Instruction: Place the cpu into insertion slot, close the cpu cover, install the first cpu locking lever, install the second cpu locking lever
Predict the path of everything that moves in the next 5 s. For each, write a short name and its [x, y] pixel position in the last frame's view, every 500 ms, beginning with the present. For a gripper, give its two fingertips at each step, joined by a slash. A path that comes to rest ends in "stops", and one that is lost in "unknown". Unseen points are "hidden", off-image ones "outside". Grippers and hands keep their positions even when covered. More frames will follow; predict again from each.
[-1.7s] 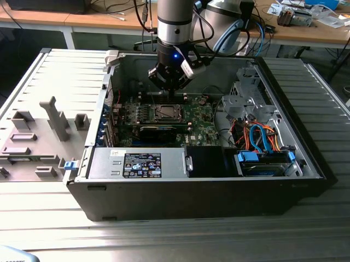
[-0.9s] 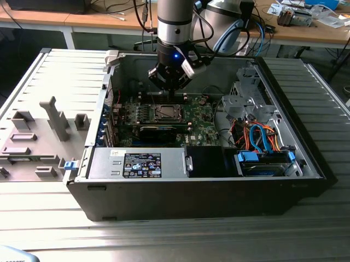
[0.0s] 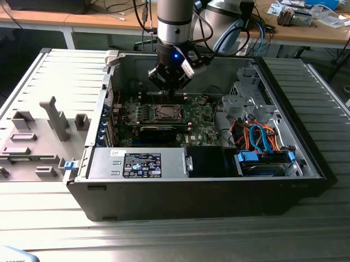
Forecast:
gripper: [172, 100]/[171, 100] [171, 100]/[171, 100] [171, 100]/[171, 100] [171, 98]/[171, 98] [171, 98]/[171, 98] [169, 98]/[169, 98] [167, 98]/[167, 98] [165, 98]/[165, 98] [162, 98]/[162, 98] [160, 98]/[160, 98] [158, 98]/[158, 98]

